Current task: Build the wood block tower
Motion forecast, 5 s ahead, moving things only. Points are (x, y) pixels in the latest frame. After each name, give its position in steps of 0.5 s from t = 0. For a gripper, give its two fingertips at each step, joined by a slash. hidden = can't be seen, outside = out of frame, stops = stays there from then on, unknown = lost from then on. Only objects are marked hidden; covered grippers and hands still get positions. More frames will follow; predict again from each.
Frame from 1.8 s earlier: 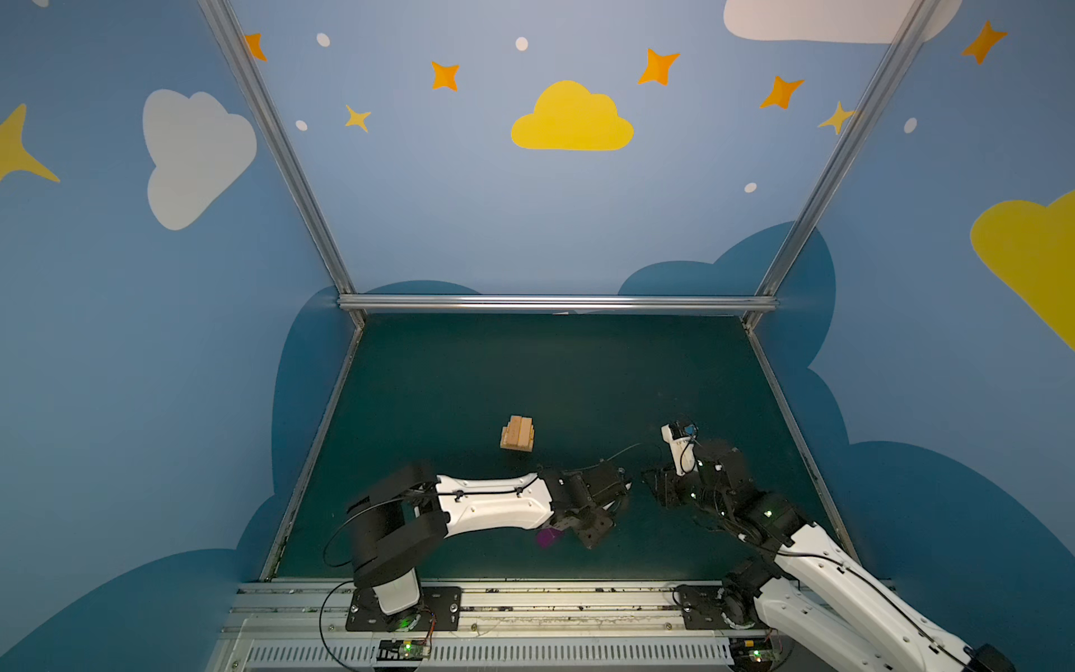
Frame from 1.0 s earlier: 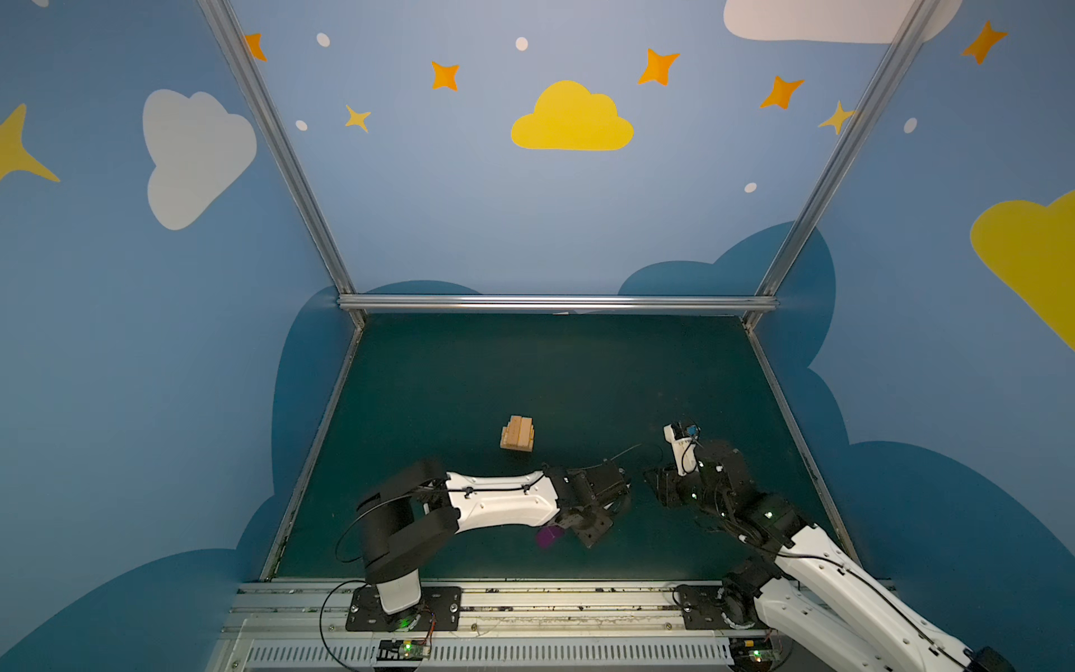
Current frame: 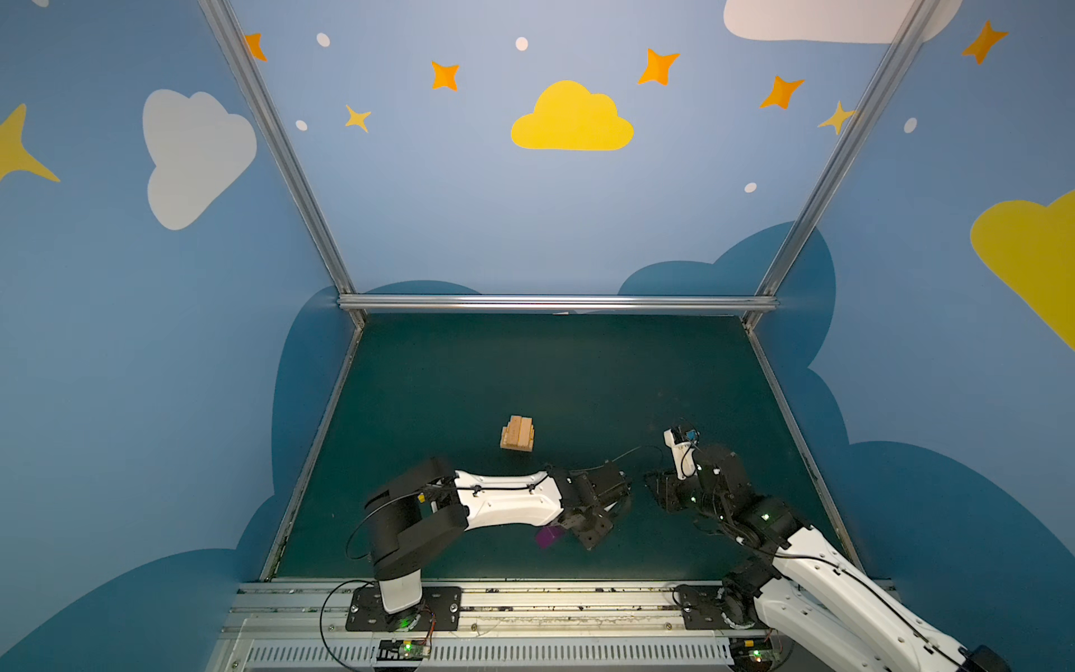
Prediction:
left gripper: (603, 528)/(613, 516) (603, 528)/(613, 516) (603, 514)/(613, 502) (591, 493)/(601, 481) (559, 462)/(569, 451) (516, 433)/(531, 432) (516, 427)/(532, 427) stops
right gripper: (643, 480)/(655, 502) (643, 480)/(655, 502) (641, 479)/(653, 501) (635, 472)/(648, 495) (620, 458)/(635, 481) (580, 452)/(596, 474) (566, 446)/(583, 465) (556, 442)/(573, 460) stops

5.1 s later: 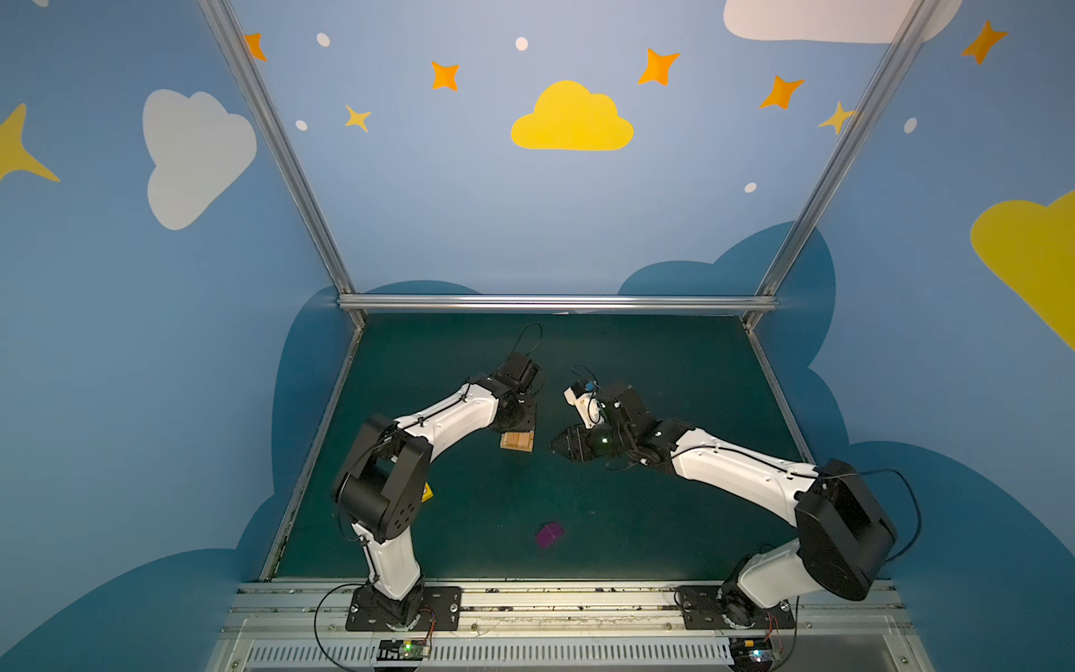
left gripper: (512, 425)/(529, 425) (512, 425)/(529, 425) (512, 425)/(530, 425) (509, 427)/(532, 427) (507, 423)/(530, 423) (504, 419)/(526, 417) (498, 441)/(512, 423) (490, 457)/(501, 433) (480, 472)/(492, 446) (455, 489)/(472, 467) (428, 502)/(450, 485)
right gripper: (551, 442)/(568, 459) (548, 443)/(565, 459) (546, 444)/(562, 459) (544, 444)/(561, 460) (543, 444)/(560, 461) (543, 445)/(559, 462) (536, 449)/(552, 468) (528, 450)/(544, 470) (531, 445)/(547, 469) (530, 456)/(549, 478) (537, 476)/(558, 497)

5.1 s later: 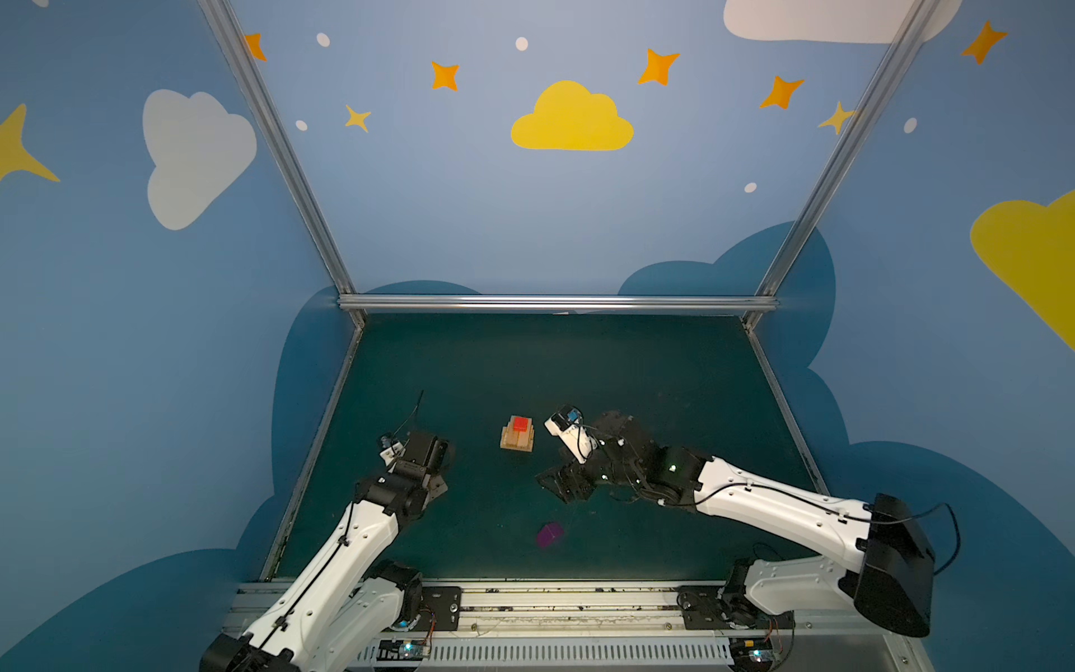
left gripper: (425, 504)/(447, 487) (423, 507)/(447, 487) (420, 504)/(442, 484) (421, 501)/(438, 487) (423, 499)/(437, 486) (432, 492)/(444, 478) (441, 483)/(452, 469) (466, 468)/(474, 453) (492, 455)/(498, 440) (511, 447)/(516, 432) (512, 447)/(517, 432)

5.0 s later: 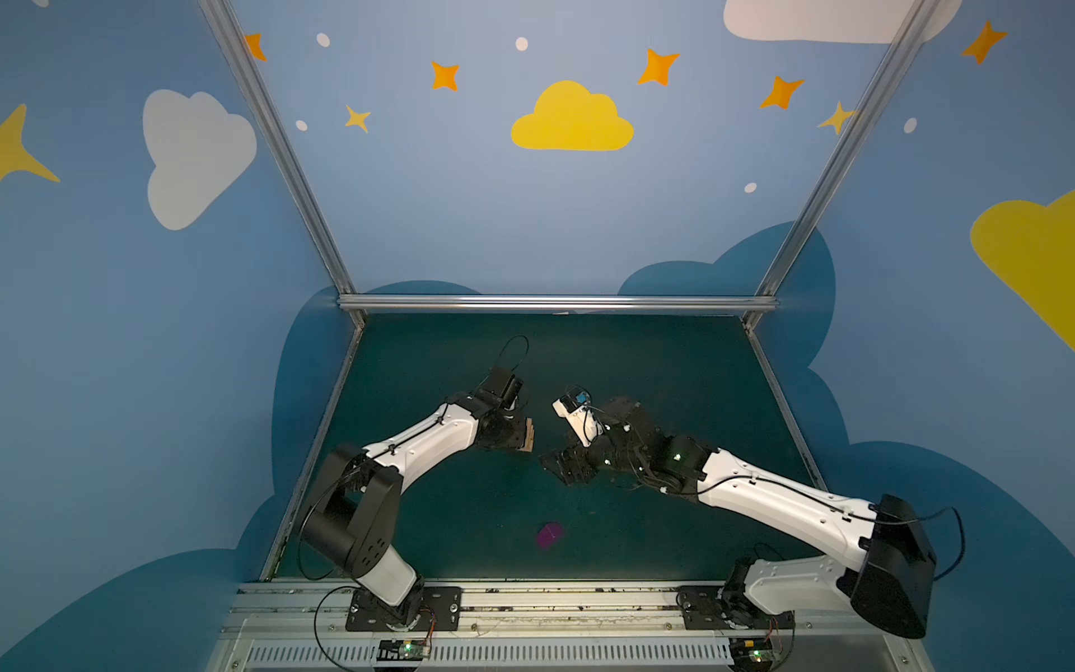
left gripper: (512, 447)/(517, 432) (512, 447)/(517, 432) (512, 447)/(517, 432) (512, 447)/(517, 432) (509, 449)/(522, 432) (486, 445)/(500, 426) (438, 452)/(445, 425) (432, 462)/(438, 435) (433, 462)/(438, 435) (455, 464)/(461, 436) (470, 464)/(479, 437)
right gripper: (541, 460)/(561, 482) (543, 460)/(563, 482) (543, 460)/(563, 482) (543, 460)/(563, 482) (543, 460)/(563, 482) (536, 455)/(553, 477) (519, 440)/(529, 464) (506, 432)/(511, 459) stops

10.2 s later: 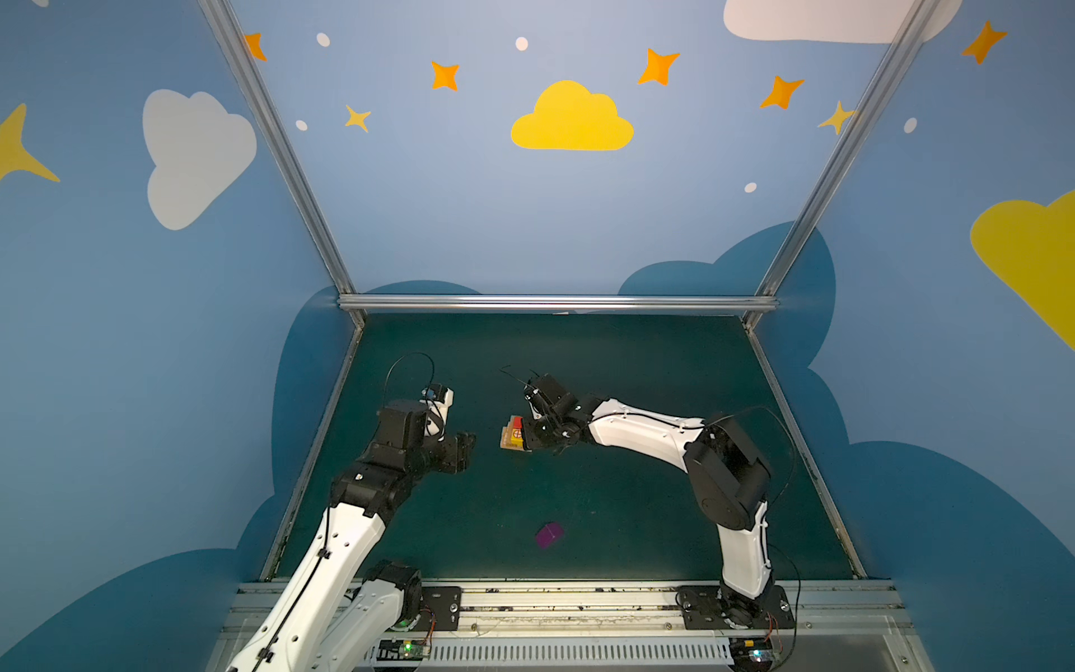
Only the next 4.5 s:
left gripper: (469, 464)/(477, 435) (481, 474)/(494, 446) (494, 485)/(511, 456) (516, 511)/(536, 485) (532, 542)/(555, 519) (537, 556)/(559, 536) (539, 558)/(561, 536) (541, 554)/(561, 532) stops
right gripper: (522, 422)/(527, 450) (535, 424)/(542, 451) (548, 427)/(557, 452) (571, 458)/(589, 481) (597, 505)/(623, 527) (609, 528)/(638, 549) stops

